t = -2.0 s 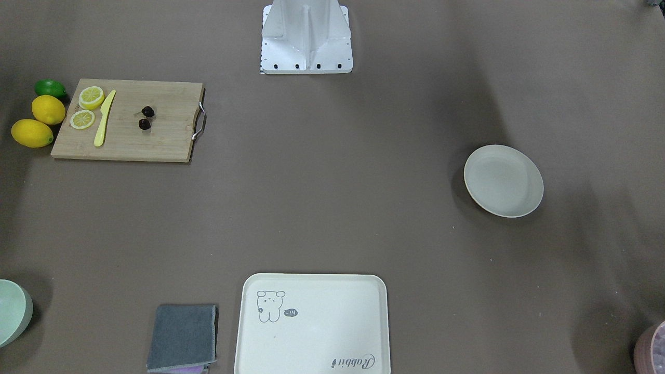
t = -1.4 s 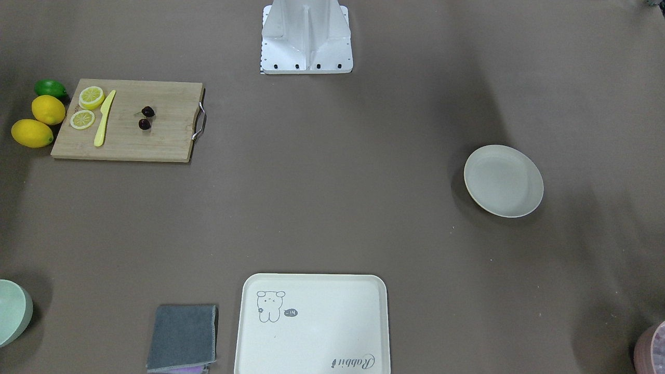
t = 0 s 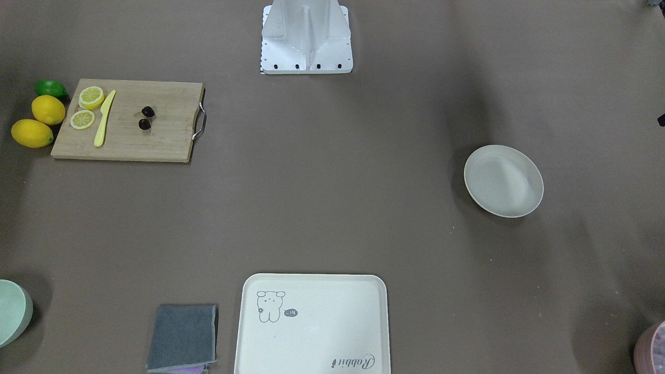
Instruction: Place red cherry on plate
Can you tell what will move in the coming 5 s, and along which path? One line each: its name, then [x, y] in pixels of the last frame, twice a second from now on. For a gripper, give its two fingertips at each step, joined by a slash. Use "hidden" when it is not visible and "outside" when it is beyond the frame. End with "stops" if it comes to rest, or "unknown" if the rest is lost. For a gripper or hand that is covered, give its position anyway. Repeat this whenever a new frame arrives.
round white plate: [504, 181] [504, 181] [504, 181] [504, 181] [504, 181] [504, 181] [498, 180] [492, 179] [488, 173] [474, 172] [445, 180]
robot's left gripper: outside/[659, 123] [631, 151]/[599, 139] [589, 172]/[559, 162] [573, 178]/[544, 169] [564, 182]/[536, 174] [547, 186]/[520, 179] [537, 187]/[516, 182] [525, 183]/[521, 182] [522, 175]/[521, 175] [513, 175]/[512, 174] [476, 182]/[475, 181]

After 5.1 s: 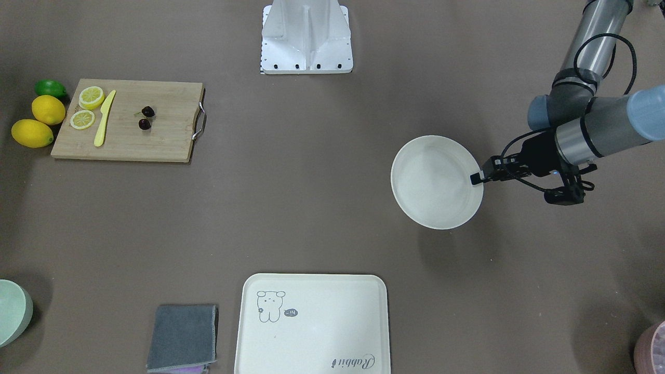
round white plate: [436, 182] [357, 176] [322, 169] [314, 167] stops
robot's left gripper: [460, 181]/[459, 181] [392, 174]/[390, 174] [356, 166]/[355, 166] [350, 161]/[348, 161] [355, 163]/[352, 162] [362, 166]/[344, 164] [392, 170]/[360, 166] [503, 181]/[472, 175] [595, 184]/[568, 181] [620, 190]/[592, 185] [632, 186]/[604, 179]

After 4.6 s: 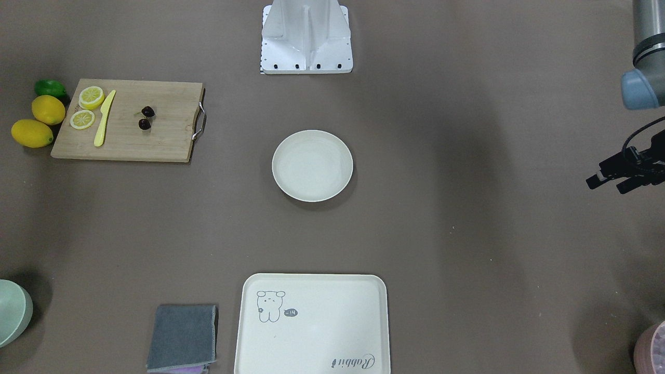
robot's left gripper: [622, 190]/[594, 185] [635, 185]/[607, 178] [658, 177]/[631, 166] [657, 164]/[631, 154] [654, 160]/[628, 149] [652, 160]/[626, 150] [651, 160]/[625, 150] [652, 159]/[627, 149] [653, 158]/[627, 147] [653, 156]/[627, 145] [651, 148]/[625, 138]
robot's right gripper: outside outside [17, 72]/outside [64, 72]/[21, 74] [111, 84]/[69, 83] [129, 116]/[90, 115] [146, 129]/[110, 128] [161, 127]/[128, 125] [158, 123]/[128, 123] [153, 122]/[130, 122] [146, 122]/[140, 122]

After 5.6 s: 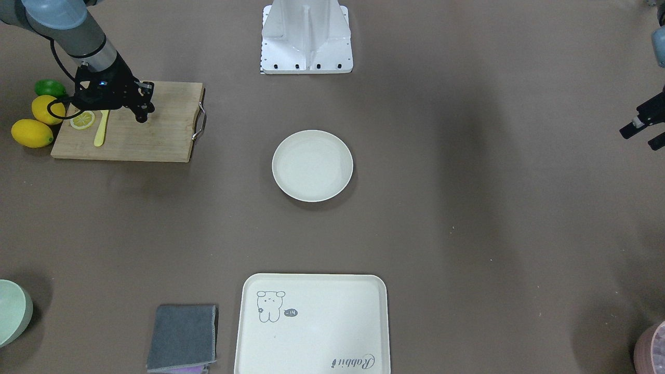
pair of dark red cherries: [143, 111] [172, 108] [202, 104] [232, 103] [269, 119] [294, 138] [301, 155] [302, 162] stops
robot's left gripper: [650, 146]/[624, 136] [650, 146]/[624, 136] [652, 145]/[626, 135] [652, 143]/[626, 133] [652, 143]/[627, 132] [652, 143]/[626, 133] [651, 142]/[626, 133] [651, 142]/[626, 132] [650, 141]/[625, 131] [649, 141]/[624, 132] [632, 145]/[606, 135]
robot's right gripper: [146, 116]/[140, 116] [151, 107]/[145, 107] [188, 95]/[181, 95] [234, 105]/[227, 104] [270, 115]/[263, 115] [297, 143]/[291, 142] [303, 161]/[297, 160] [314, 165]/[294, 162] [320, 156]/[283, 152] [262, 139]/[222, 137] [171, 133]/[125, 132]

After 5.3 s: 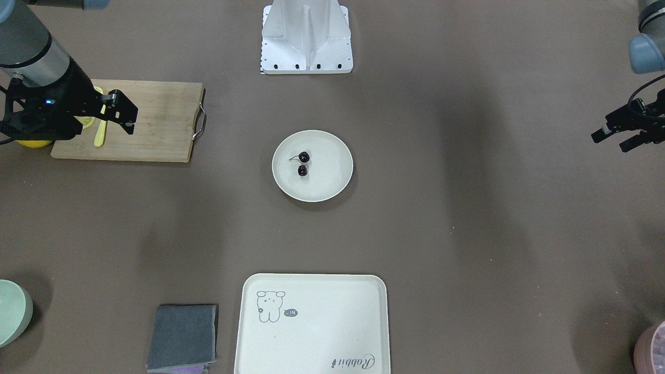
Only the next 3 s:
robot's left gripper: [622, 148]/[596, 139] [637, 158]/[611, 152] outside outside outside outside outside
robot's right gripper: [130, 130]/[82, 130] [33, 148]/outside outside outside outside outside outside

